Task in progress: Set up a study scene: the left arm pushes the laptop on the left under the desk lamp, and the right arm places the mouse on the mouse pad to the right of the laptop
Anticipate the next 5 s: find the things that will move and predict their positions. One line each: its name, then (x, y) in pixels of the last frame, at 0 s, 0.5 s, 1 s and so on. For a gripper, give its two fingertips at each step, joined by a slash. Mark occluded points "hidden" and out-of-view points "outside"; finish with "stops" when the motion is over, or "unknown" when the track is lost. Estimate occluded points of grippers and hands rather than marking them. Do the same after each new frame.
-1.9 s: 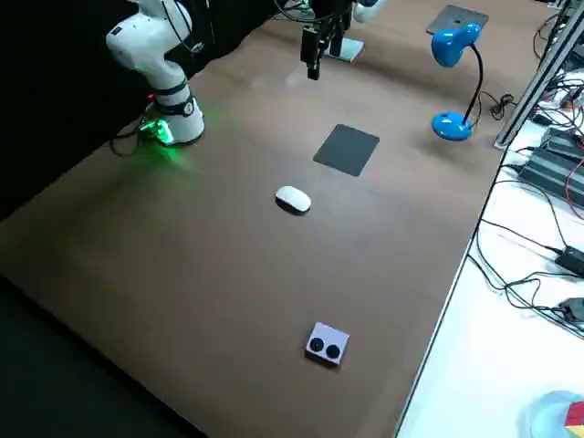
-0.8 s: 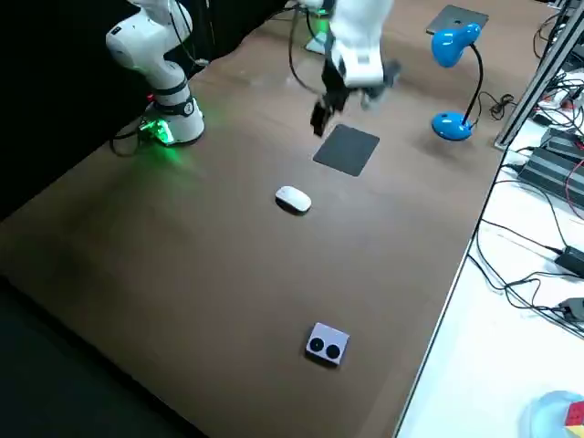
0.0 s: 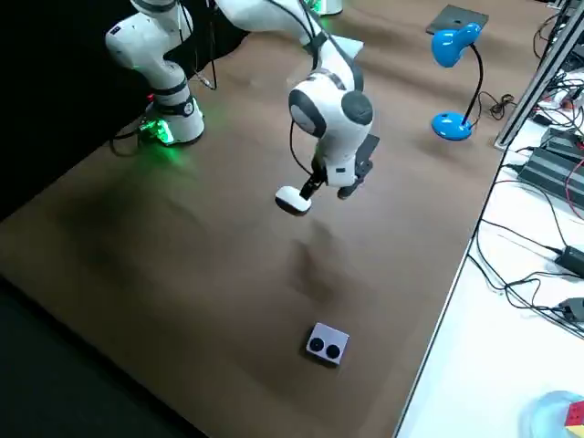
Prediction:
white computer mouse: (293, 200) (293, 200) (292, 200) (292, 200) (292, 200) (291, 201) (304, 190) (337, 162) (361, 142) (358, 146) (355, 150)
silver laptop: (458, 24) (458, 24) (458, 24) (458, 24) (458, 25) (458, 26) (457, 31) (453, 41) (448, 51) (443, 59) (438, 68)
left gripper: (303, 200)/(321, 178) (295, 202)/(314, 181) (287, 205)/(306, 184) (280, 207)/(299, 186) (282, 209)/(298, 189) (284, 210)/(297, 192) (299, 199)/(310, 182) (331, 171)/(342, 154) (354, 151)/(365, 134) (352, 154)/(363, 138) (350, 157)/(361, 142)
right gripper: outside outside outside (462, 2)/(481, 7) (461, 5)/(480, 10) (460, 8)/(479, 13) (459, 14)/(478, 19) (456, 25)/(475, 30) (452, 35)/(472, 40) (446, 43)/(466, 48) (440, 51)/(460, 56)

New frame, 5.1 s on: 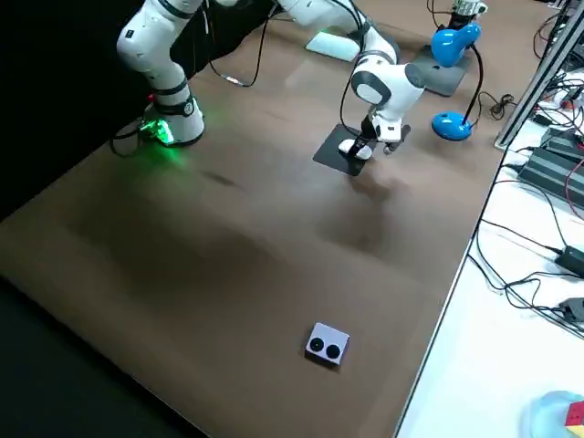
silver laptop: (437, 69) (429, 78) (422, 88) (409, 98) (401, 105) stops
left gripper: (349, 158)/(360, 142) (350, 155)/(364, 137) (351, 152)/(367, 132) (357, 145)/(376, 124) (366, 141)/(386, 118) (368, 136)/(389, 113) (359, 121)/(383, 98) (349, 106)/(377, 83) (341, 92)/(370, 69) (334, 78)/(362, 55) (327, 65)/(355, 40)
right gripper: (439, 52)/(459, 58) (431, 60)/(451, 66) (424, 69)/(444, 74) (412, 79)/(433, 84) (408, 78)/(429, 83) (416, 66)/(437, 71) (428, 52)/(450, 58) (439, 38)/(464, 45) outside outside outside

